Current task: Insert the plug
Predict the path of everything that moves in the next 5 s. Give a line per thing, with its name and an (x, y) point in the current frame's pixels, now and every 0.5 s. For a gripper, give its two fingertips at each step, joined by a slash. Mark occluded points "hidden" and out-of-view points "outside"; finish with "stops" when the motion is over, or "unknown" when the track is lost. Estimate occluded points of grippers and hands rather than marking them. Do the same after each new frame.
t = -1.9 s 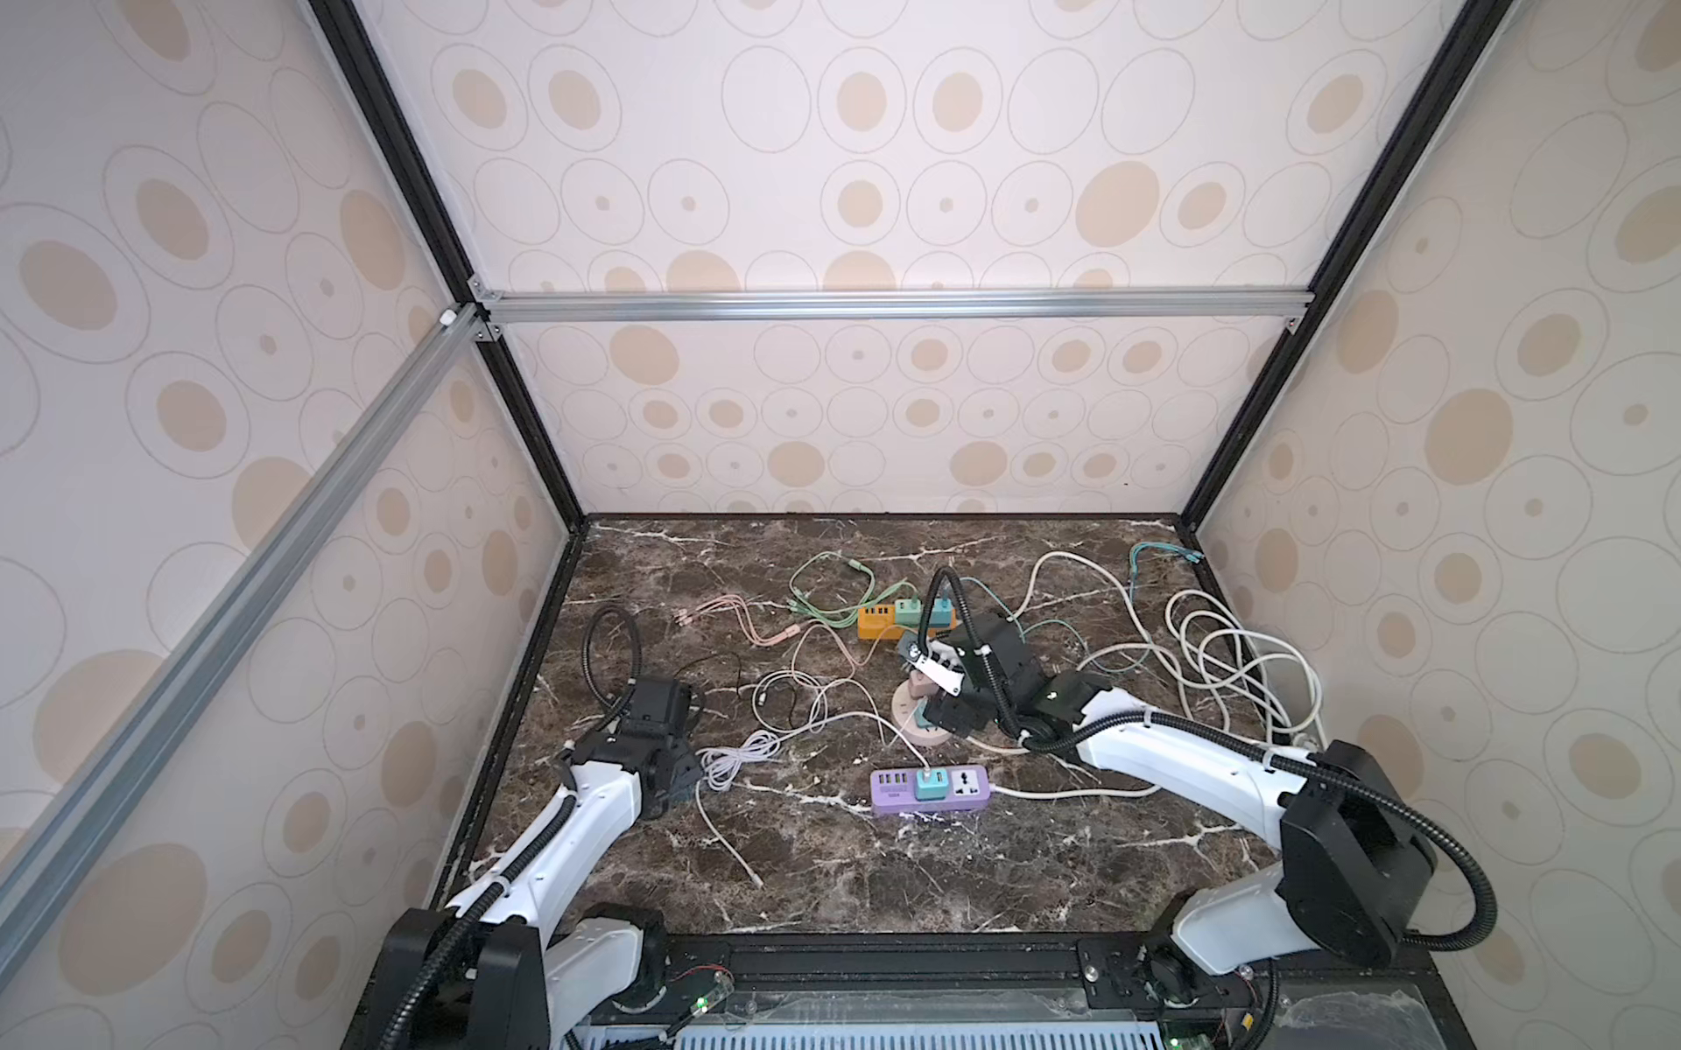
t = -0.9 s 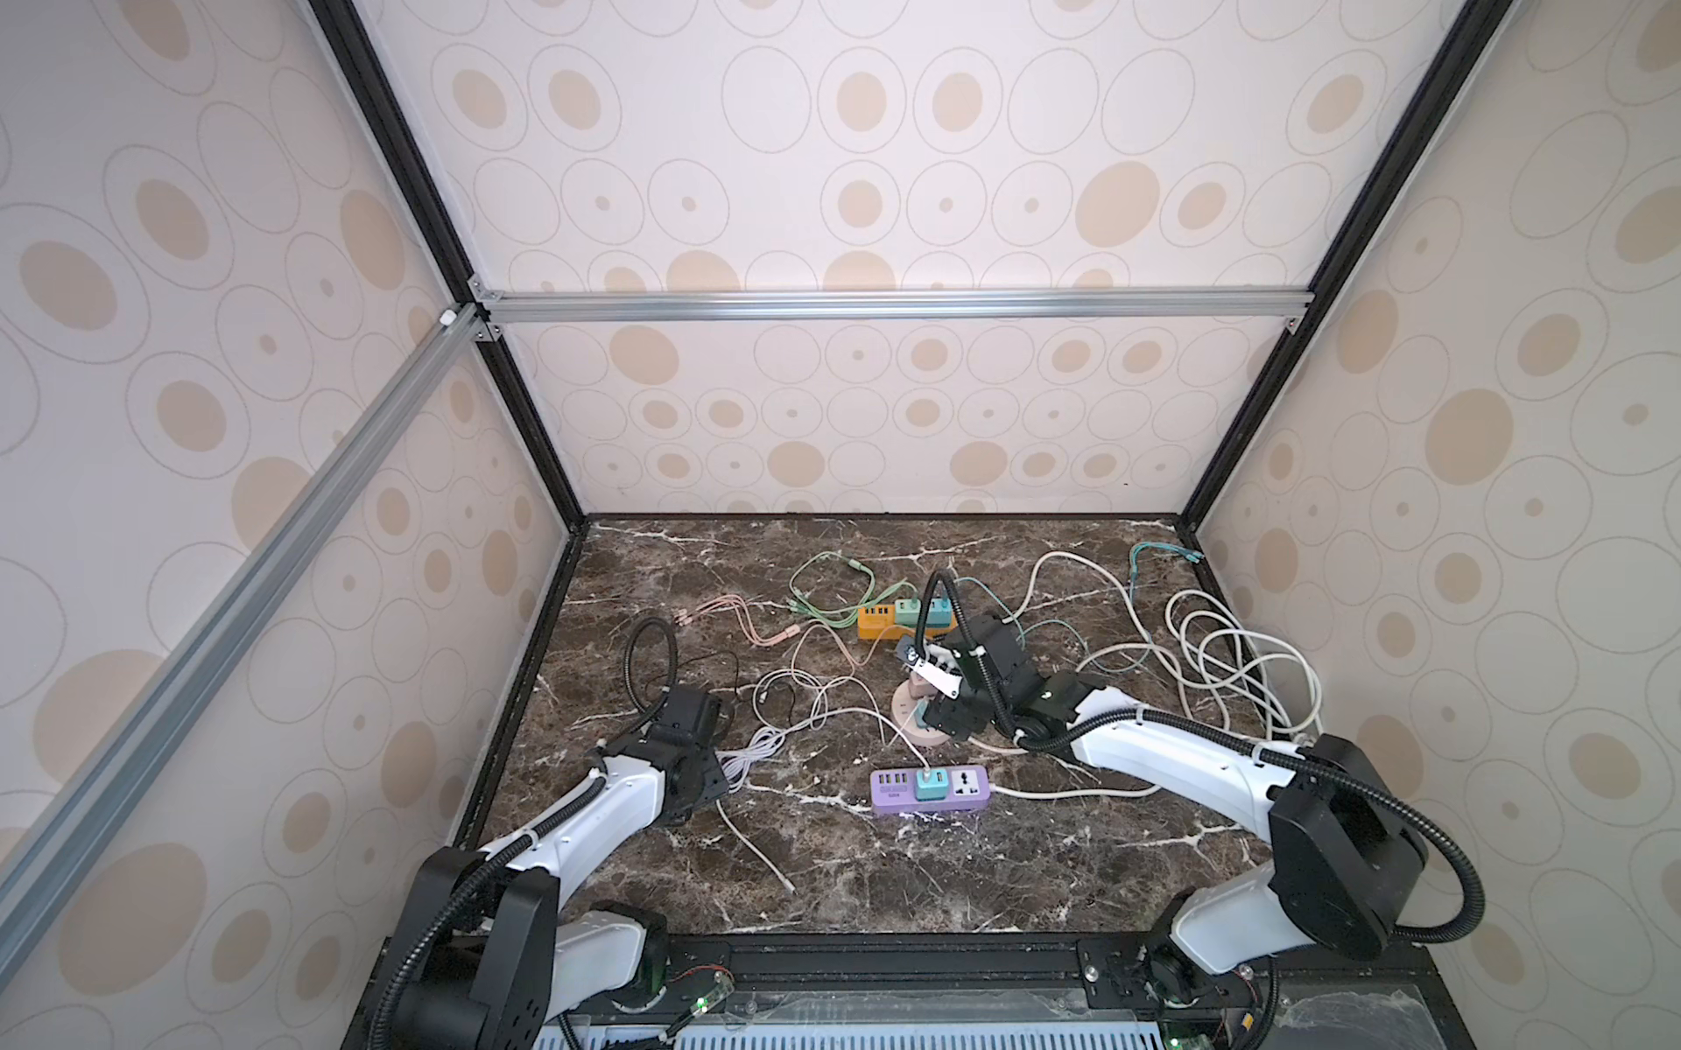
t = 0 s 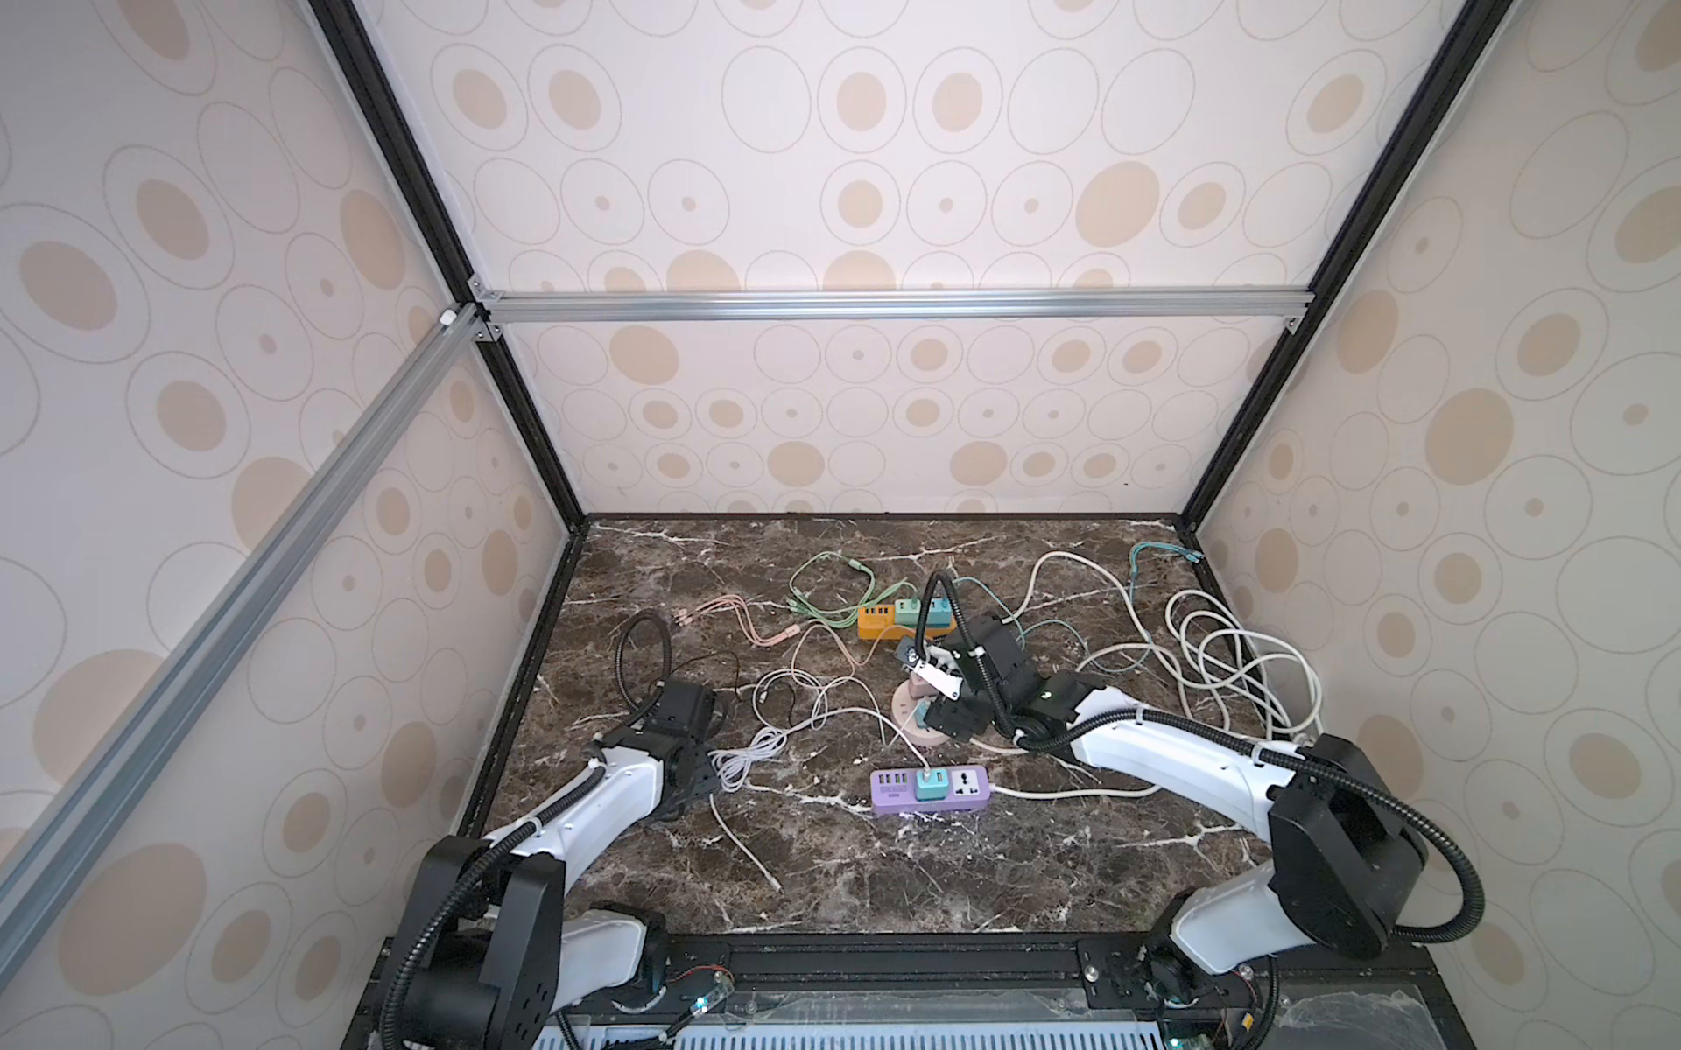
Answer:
teal plug with black cable: hidden hidden hidden (733, 580) (767, 541) (778, 535) (821, 553) (968, 595) (1103, 648) (1094, 690) (1074, 698)
robot's left gripper: (658, 798)/(694, 779) (662, 787)/(687, 774) (654, 725)/(681, 711) (735, 592)/(761, 586) (770, 551)/(794, 549) (773, 553)/(797, 552) (810, 568)/(834, 573) (963, 607)/(986, 626) (1086, 648)/(1108, 669) (1070, 695)/(1087, 717) (1065, 686)/(1073, 713)
robot's right gripper: (937, 701)/(968, 641) (937, 700)/(968, 640) (923, 687)/(965, 632) (861, 676)/(898, 623) (781, 638)/(816, 605) (768, 638)/(782, 629) (838, 548)/(840, 547) (1019, 528)/(1021, 527) (1179, 583)/(1182, 584) (1153, 693)/(1230, 724) (1083, 720)/(1141, 741)

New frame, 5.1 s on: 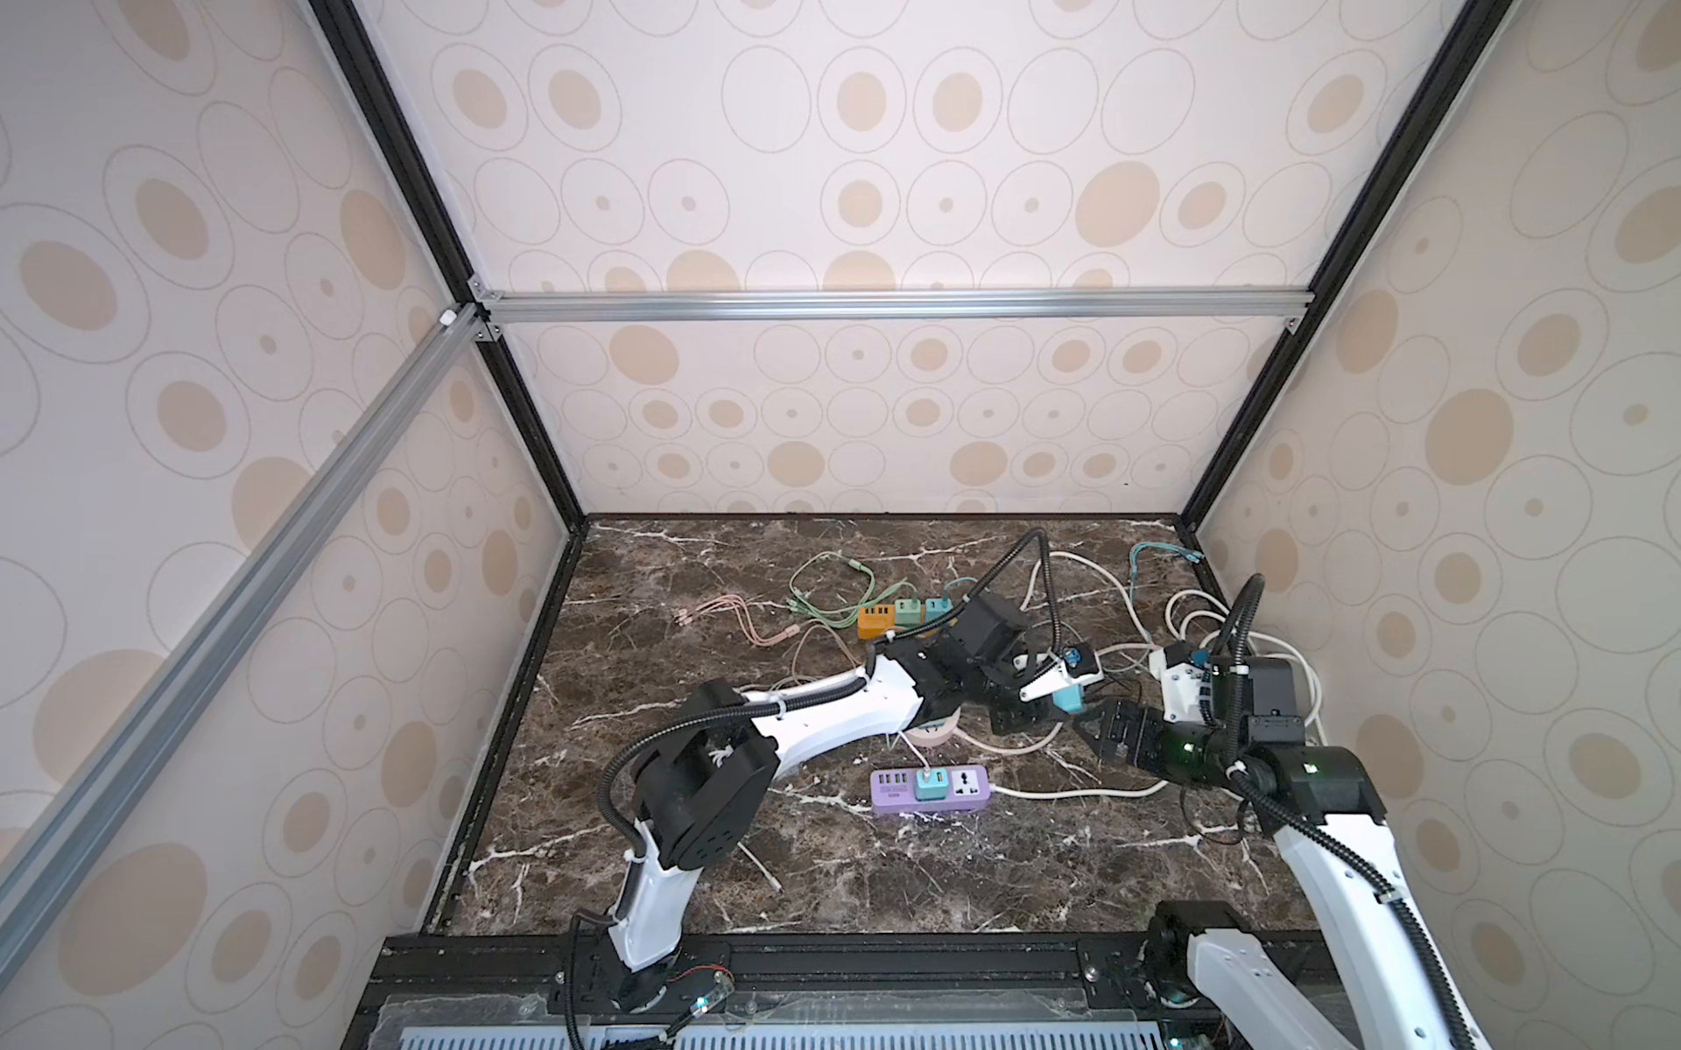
teal plug with black cable: (1069, 698) (1061, 711) (1063, 714) (1060, 714) (1054, 712) (1044, 700) (1019, 713) (988, 748) (971, 768) stops
robot's left gripper: (1061, 686)/(1067, 714) (1067, 692)/(1068, 723) (1067, 694)/(1067, 725) (1067, 695)/(1068, 727) (1050, 661)/(1062, 732) (926, 612)/(981, 681) (847, 612)/(917, 656) (802, 625)/(877, 662) (788, 633)/(863, 668) stops
robot's right gripper: (1078, 723)/(1135, 745) (1069, 710)/(1098, 721) (1067, 704)/(1085, 711) (1060, 706)/(1074, 712) (1058, 705)/(1068, 708) (1042, 698)/(1052, 692) (1022, 712)/(1028, 697) (992, 763)/(992, 745) (978, 776)/(975, 758) stops

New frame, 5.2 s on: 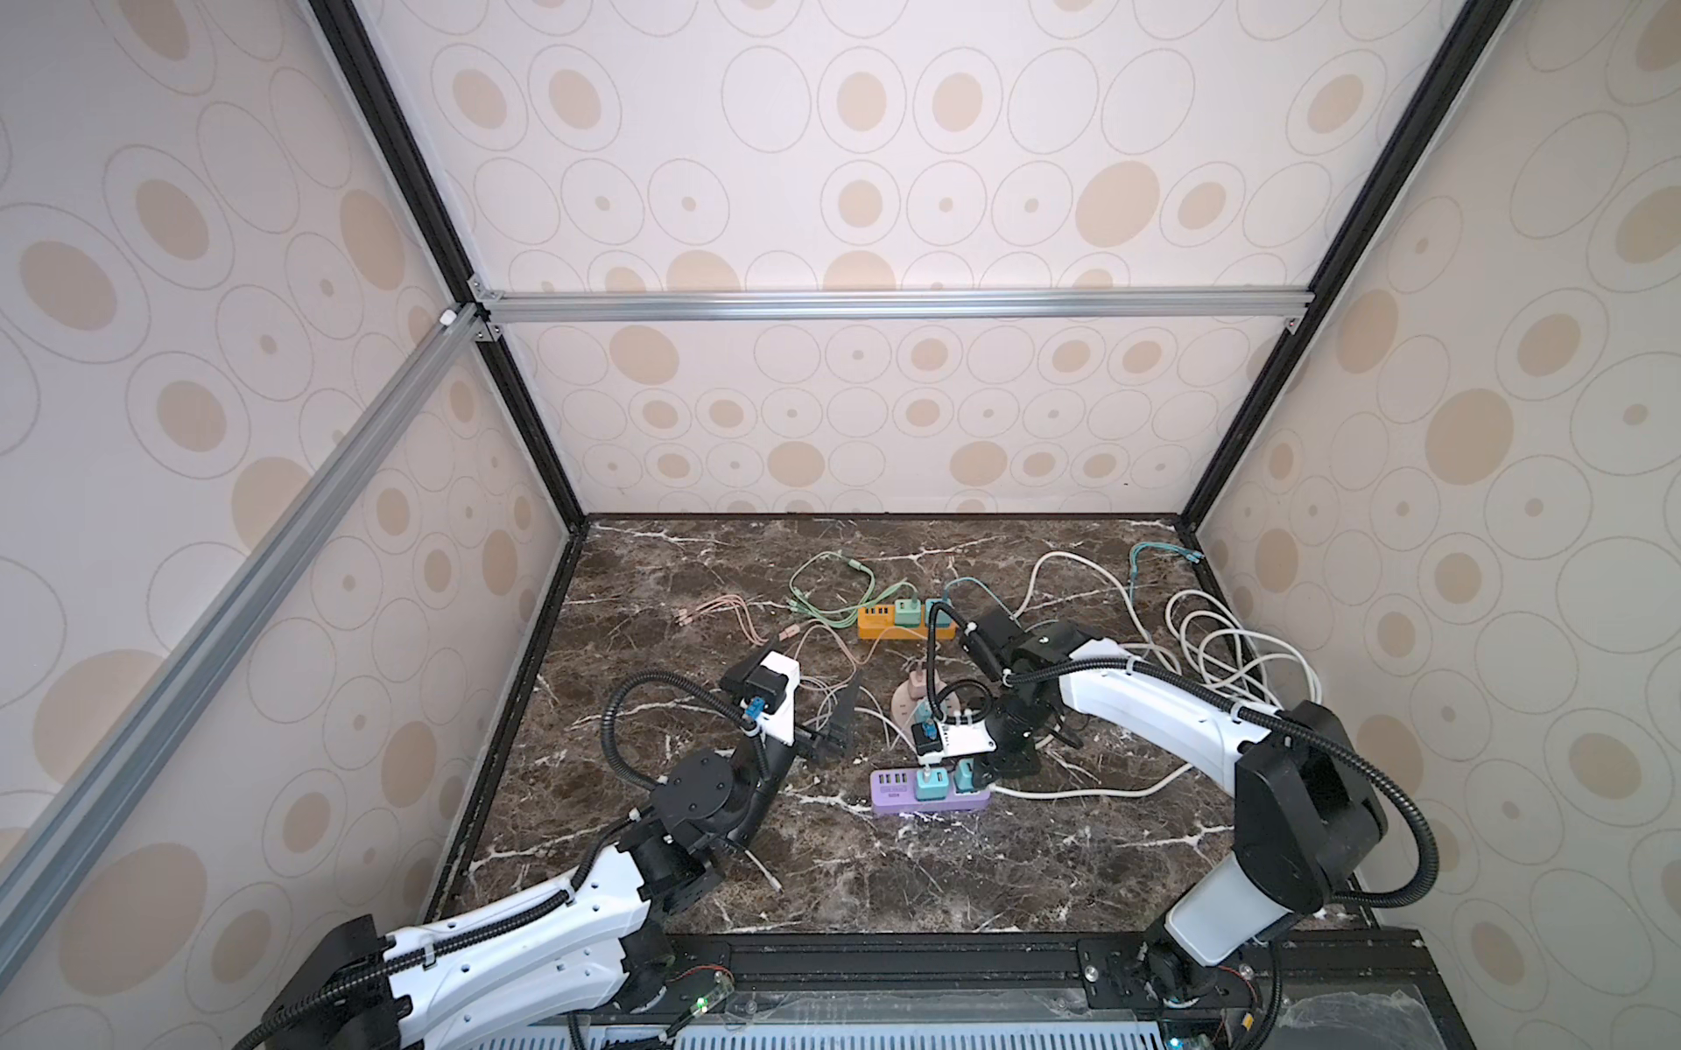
robot's left gripper: (783, 638)/(859, 671) (782, 640)/(857, 673) (782, 640)/(857, 673) (783, 641)/(858, 673) (789, 643)/(862, 676) (758, 634)/(836, 654) (670, 657)/(748, 642) (622, 689)/(695, 659) (621, 690)/(695, 659) (611, 695)/(682, 662) (568, 713)/(634, 675)
robot's right gripper: (977, 784)/(972, 766) (975, 793)/(970, 775) (976, 799)/(970, 780) (974, 799)/(969, 779) (977, 792)/(995, 721) (1032, 722)/(1085, 748) (1003, 744)/(1031, 779) (1022, 749)/(1024, 751) (1138, 707)/(1139, 709) (1125, 673)/(1164, 712) (1155, 678)/(1223, 712)

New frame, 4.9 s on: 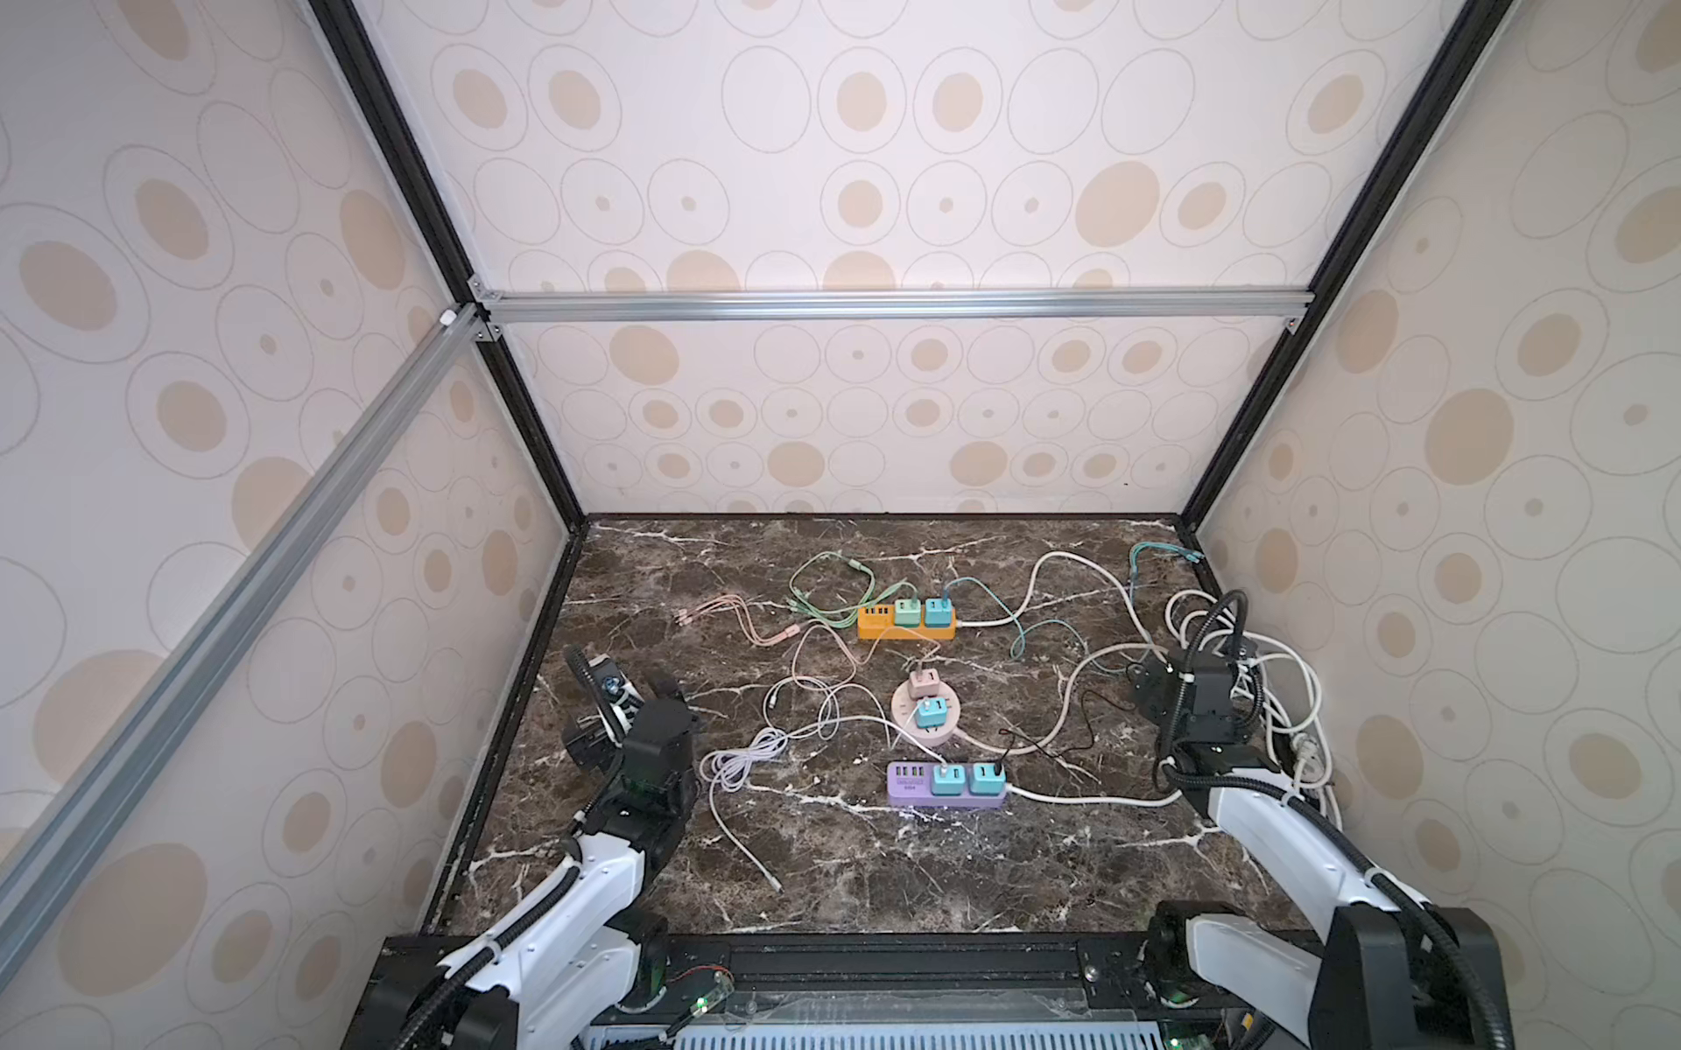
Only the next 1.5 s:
robot's left gripper: (572, 710)/(640, 671) (585, 698)/(651, 671) (617, 668)/(683, 654) (617, 664)/(684, 651)
robot's right gripper: (1161, 673)/(1227, 712) (1105, 669)/(1173, 680) (1081, 659)/(1146, 659) (1050, 676)/(1114, 671)

